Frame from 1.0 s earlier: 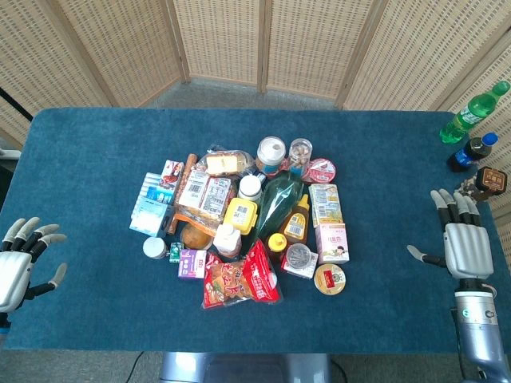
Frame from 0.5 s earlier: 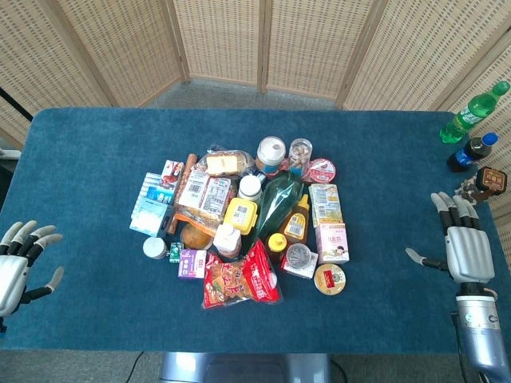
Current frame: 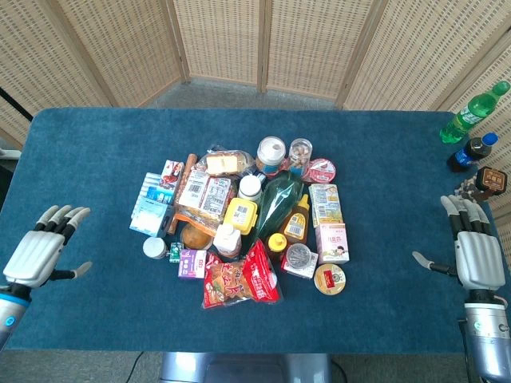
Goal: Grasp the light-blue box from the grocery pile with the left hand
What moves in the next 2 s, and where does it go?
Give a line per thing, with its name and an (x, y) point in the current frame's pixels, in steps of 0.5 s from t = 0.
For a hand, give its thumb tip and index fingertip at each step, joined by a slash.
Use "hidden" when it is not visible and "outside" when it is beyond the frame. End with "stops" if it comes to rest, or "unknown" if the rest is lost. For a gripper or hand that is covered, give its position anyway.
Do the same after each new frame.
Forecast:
light-blue box: (150, 216) (150, 216) (151, 215) (144, 212) (123, 188)
left robot hand: (90, 263)/(89, 210) (117, 241)/(119, 190) (139, 236)/(145, 189) (137, 231)/(146, 188) (113, 214)/(117, 163)
right robot hand: (414, 253)/(442, 197) (421, 253)/(454, 198) (429, 253)/(467, 197) (428, 253)/(467, 198) (427, 255)/(464, 201)

